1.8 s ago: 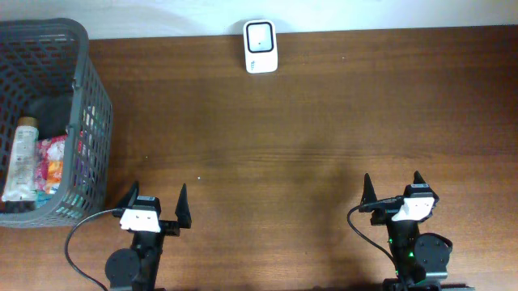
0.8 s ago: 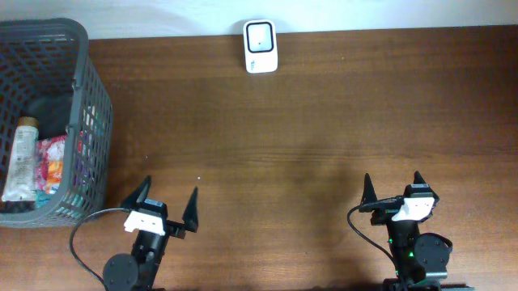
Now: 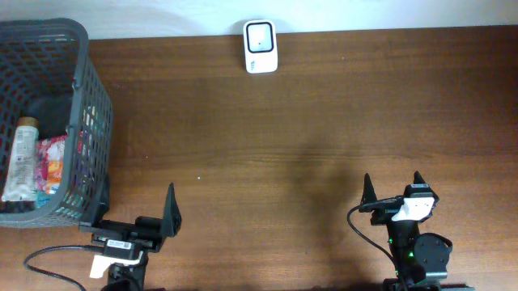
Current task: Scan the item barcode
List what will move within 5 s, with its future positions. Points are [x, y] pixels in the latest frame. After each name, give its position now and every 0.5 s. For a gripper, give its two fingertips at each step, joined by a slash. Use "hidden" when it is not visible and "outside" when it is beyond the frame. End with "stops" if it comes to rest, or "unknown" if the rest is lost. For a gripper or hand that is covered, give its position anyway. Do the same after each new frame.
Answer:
small orange tissue pack: [55, 174] [55, 174] [55, 174] [54, 176] [49, 153] [74, 60] [241, 97] [256, 119] [267, 127] stops
robot's left gripper: [105, 173]/[165, 181] [63, 86]/[133, 92] outside [32, 183]/[62, 167] [50, 168]/[50, 168] [83, 32]/[83, 32] [246, 86]/[246, 86] [255, 108]/[255, 108] [269, 124]/[279, 123] [170, 60]/[215, 52] outside/[16, 57]

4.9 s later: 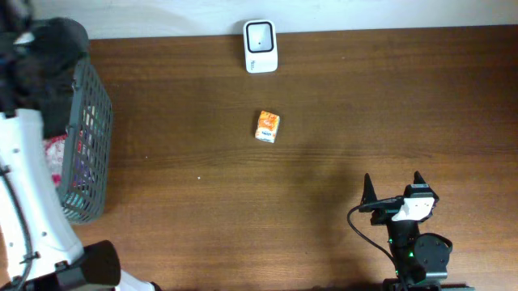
small orange tissue pack: [267, 127] [267, 127] [267, 127] [267, 127] [267, 127] [267, 127] [269, 127] [276, 127] [299, 130] stops
pink and purple packet: [57, 163] [57, 163] [58, 164] [48, 130] [49, 58] [133, 51] [225, 100] [245, 133] [265, 137] stops
robot's left gripper: [14, 74]/[58, 42] [11, 149]/[44, 126] [21, 180]/[51, 158] [57, 164]/[60, 161] outside [152, 34]/[155, 32] [203, 103]/[206, 102] [239, 132]/[242, 131] [243, 139]/[262, 132] [156, 74]/[190, 65] outside/[18, 79]

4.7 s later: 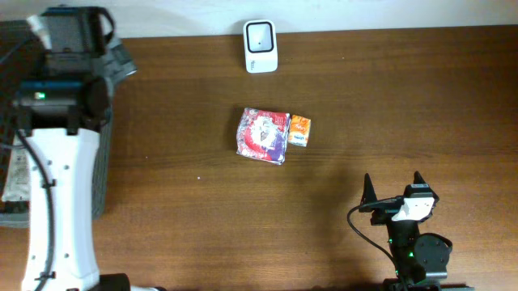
teal wipes packet: hidden hidden hidden hidden hidden [23, 108] [152, 63] [218, 123] [211, 138] [215, 137] [216, 137]
robot's left gripper: [57, 81]/[105, 54] outside/[22, 113] [45, 197]/[76, 170] [62, 208]/[72, 199] [64, 206]/[64, 206] [15, 104]/[15, 103] [153, 35]/[153, 35] [217, 120]/[218, 120] [207, 139]/[220, 142] [227, 118]/[239, 120] [33, 47]/[87, 31]

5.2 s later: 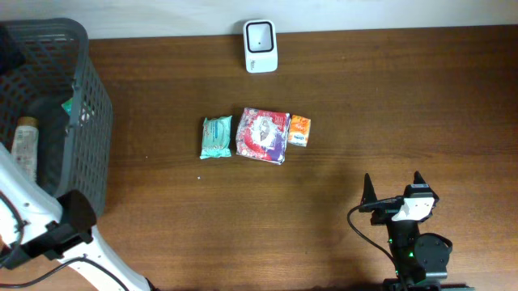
white tube with gold cap: [22, 160] [22, 160] [22, 160] [21, 144] [24, 99] [68, 49] [159, 53] [238, 84] [318, 115] [337, 135] [338, 139]
robot's left gripper: outside/[17, 45] [1, 144]/[44, 129] [20, 162]/[55, 155] [24, 167]/[24, 167] [25, 99]/[25, 99] [59, 58]/[59, 58] [173, 62]/[173, 62] [308, 103]/[308, 103] [328, 123]/[328, 123] [330, 133]/[337, 134] [327, 137]/[346, 140]

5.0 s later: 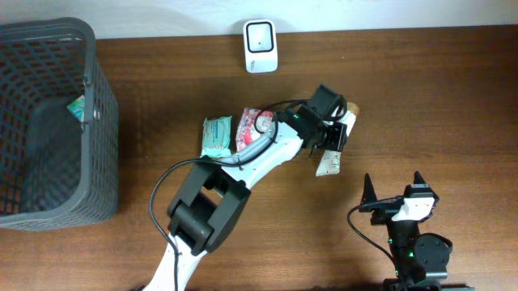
grey plastic basket: [57, 124] [57, 124] [57, 124] [57, 124] [56, 123] [55, 121] [54, 117] stops
white tube with gold cap: [338, 139] [324, 120] [319, 119] stops
small green tissue pack: [79, 109] [79, 109] [79, 109] [79, 109] [80, 109] [80, 108] [77, 104] [73, 99] stops
robot's left gripper: [327, 137]/[346, 140] [325, 126]/[325, 126] [343, 104]/[358, 106] outside [27, 113]/[53, 94] [63, 122]/[82, 105] [81, 117]/[83, 115] [61, 103]/[61, 103] [47, 100]/[69, 82] [51, 107]/[68, 93] [70, 104]/[88, 92]

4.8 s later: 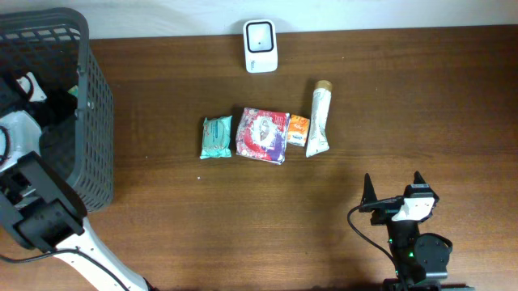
grey plastic basket: [53, 113] [53, 113] [53, 113] [53, 113] [53, 113] [53, 113] [53, 113] [55, 118] [59, 128] [59, 128] [53, 130]
small green tissue pack: [76, 97] hidden [46, 44] [213, 93] [345, 132] stops
robot's left gripper: [57, 115]/[75, 101] [77, 104]/[79, 103] [42, 42]/[43, 41] [318, 86]/[320, 86] [339, 123]/[353, 123] [225, 53]/[228, 53] [33, 176]/[33, 176] [46, 186]/[46, 186] [43, 215]/[43, 215] [116, 140]/[116, 140] [92, 119]/[92, 119]

